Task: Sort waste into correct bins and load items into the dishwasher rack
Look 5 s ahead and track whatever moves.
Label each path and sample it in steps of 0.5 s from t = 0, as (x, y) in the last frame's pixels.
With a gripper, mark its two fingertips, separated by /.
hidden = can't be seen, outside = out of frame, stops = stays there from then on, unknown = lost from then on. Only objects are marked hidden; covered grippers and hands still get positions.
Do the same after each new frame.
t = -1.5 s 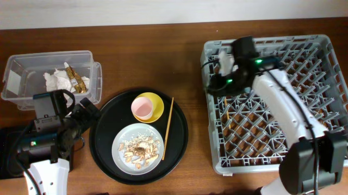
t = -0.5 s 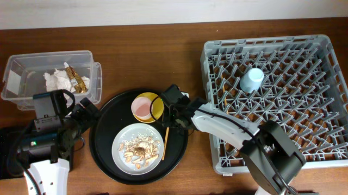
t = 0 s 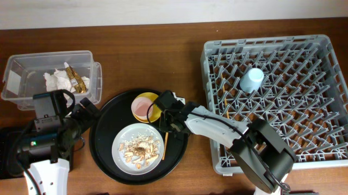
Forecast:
wooden chopstick: (168, 128) (194, 113) (221, 97) (236, 88) (235, 91) (234, 94) stops
robot's right gripper: (165, 126)/(172, 127) (177, 123)/(177, 123) (233, 86)/(233, 86) (229, 88)/(239, 86) (200, 95)/(209, 94) (137, 110)/(151, 101) (132, 118)/(143, 107) (130, 128)/(139, 117) (131, 116)/(131, 116) (126, 112)/(134, 104) (133, 118)/(136, 115)

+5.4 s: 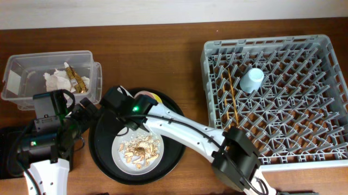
pink cup: (145, 101) hidden (261, 74) (252, 87) (244, 93) (244, 96) (251, 101) (257, 108) stops
robot's right gripper: (138, 109)/(138, 109) (196, 71)/(197, 71) (254, 66)/(254, 66) (251, 82)/(251, 82) (249, 89)/(249, 89) (247, 90)/(247, 91) (263, 93)/(264, 95) (279, 101)/(281, 102) (190, 91)/(199, 89) (128, 119)/(136, 113) (132, 118)/(139, 111)

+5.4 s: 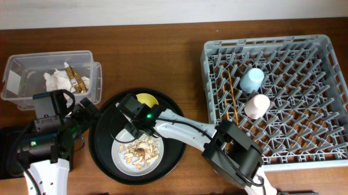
yellow bowl: (144, 108) hidden (234, 94) (240, 104) (249, 122) (258, 127) (265, 133) (268, 138) (270, 141) stops
robot's right gripper: (131, 127)/(137, 120) (131, 116)/(131, 115) (185, 93)/(185, 93) (264, 100)/(264, 100) (252, 116)/(252, 116) (261, 116)/(261, 116) (279, 123)/(281, 130) (286, 124)/(287, 127) (268, 133)/(268, 134) (286, 133)/(287, 133) (210, 123)/(228, 121)

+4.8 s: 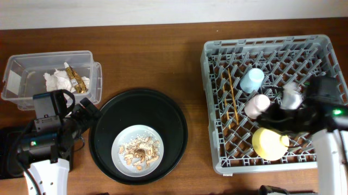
robot's left gripper: (71, 128)/(94, 108) (71, 128)/(94, 108) (71, 128)/(94, 108) (82, 127)/(104, 108) (122, 131)/(143, 120) (152, 137)/(168, 134) (151, 132)/(162, 127) (151, 135)/(159, 130) (153, 134)/(158, 131) (153, 134)/(156, 132) (154, 135)/(154, 135)
robot's right gripper: (253, 118)/(260, 121) (193, 127)/(220, 124) (268, 100)/(298, 115) (274, 100)/(304, 116) stops

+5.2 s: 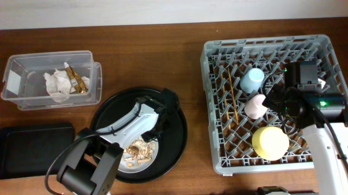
white plate: (133, 147) (125, 145) (115, 139) (86, 137) (56, 136) (42, 135) (41, 129) (41, 126) (39, 128) (44, 128) (59, 129)
food scraps (shells and rice): (136, 150) (129, 149) (120, 144) (91, 140) (63, 136) (49, 144) (47, 146) (49, 148) (49, 152) stops
black rectangular tray: (36, 151) (36, 151) (36, 151) (36, 151) (36, 151) (36, 151) (36, 151) (38, 144) stops
robot's left gripper: (154, 135)/(154, 135) (148, 134)/(148, 134) (139, 130)/(139, 130) (108, 121)/(108, 121) (75, 112)/(75, 112) (46, 117)/(46, 117) (39, 105)/(39, 105) (25, 108)/(25, 108) (18, 112)/(18, 112) (21, 113)/(21, 113) (35, 113)/(35, 113)

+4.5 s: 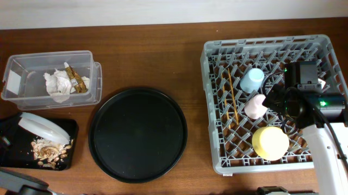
white plate: (44, 128) (59, 129) (96, 121) (134, 118) (143, 124) (146, 125) stops
robot's left gripper: (21, 113)/(21, 113) (35, 113)/(35, 113) (90, 100)/(90, 100) (156, 106)/(156, 106) (161, 122)/(168, 121) (111, 112)/(139, 101) (28, 151)/(38, 121) (6, 171)/(1, 153) (10, 179)/(12, 162) (9, 179)/(12, 164) (19, 179)/(21, 166)

